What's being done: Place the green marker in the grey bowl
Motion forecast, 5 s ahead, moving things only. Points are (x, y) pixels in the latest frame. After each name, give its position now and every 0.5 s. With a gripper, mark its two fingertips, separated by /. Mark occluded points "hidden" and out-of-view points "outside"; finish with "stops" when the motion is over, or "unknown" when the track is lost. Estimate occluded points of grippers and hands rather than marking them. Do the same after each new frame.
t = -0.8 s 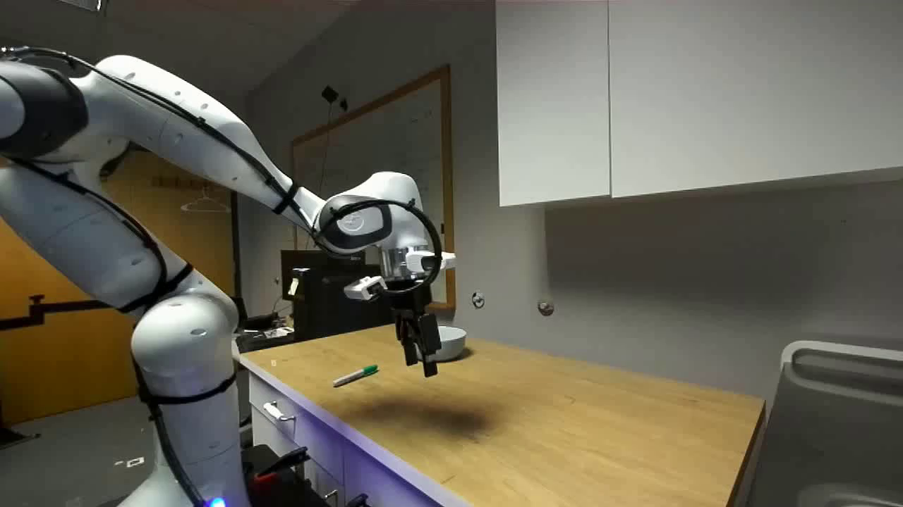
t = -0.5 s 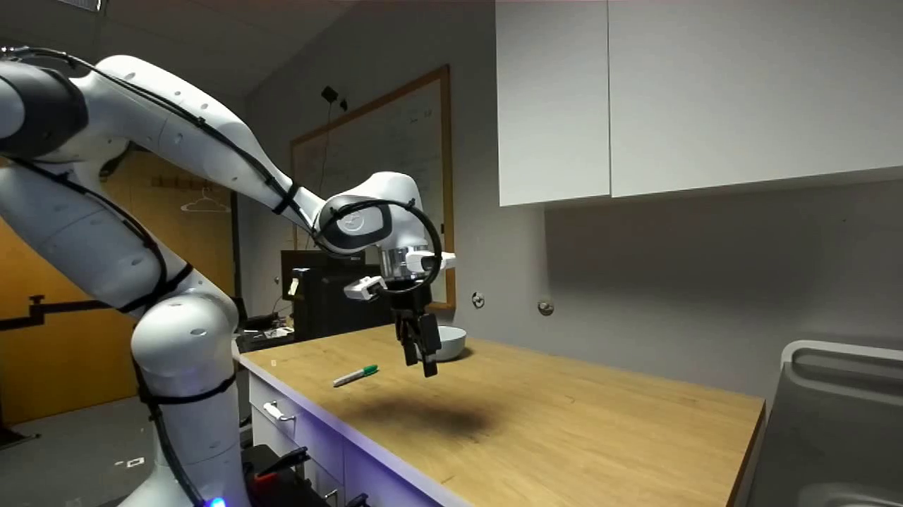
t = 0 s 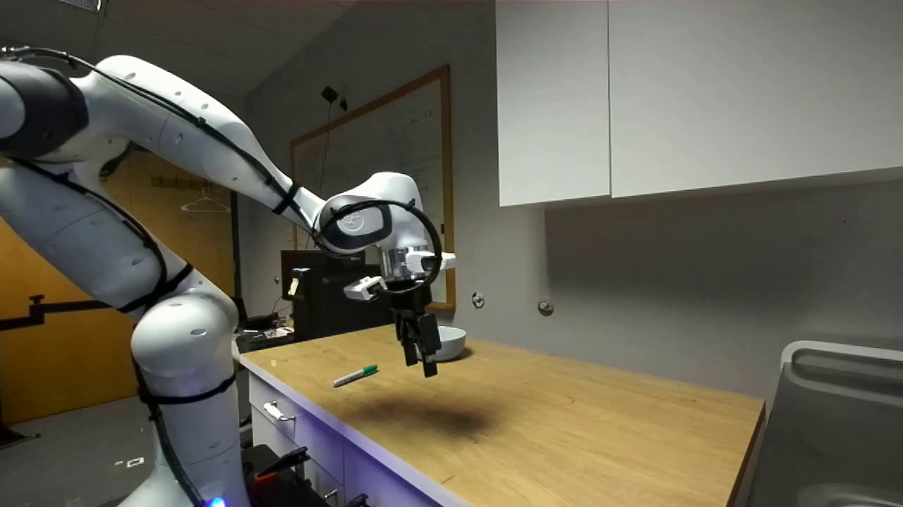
green-capped marker: (356, 376) (356, 376) (356, 376) (356, 376) (356, 376) (356, 376) (356, 376) (362, 375) (371, 343) (389, 310) (411, 302)
gripper: (432, 375)/(414, 365) (437, 373)/(417, 364) (435, 361)/(413, 360) (425, 352)/(403, 354) (401, 366)/(382, 362) (370, 373)/(352, 367) (371, 382)/(354, 379) (367, 383)/(362, 382) (368, 366)/(365, 366) (395, 314)/(392, 315) (423, 307)/(420, 308)

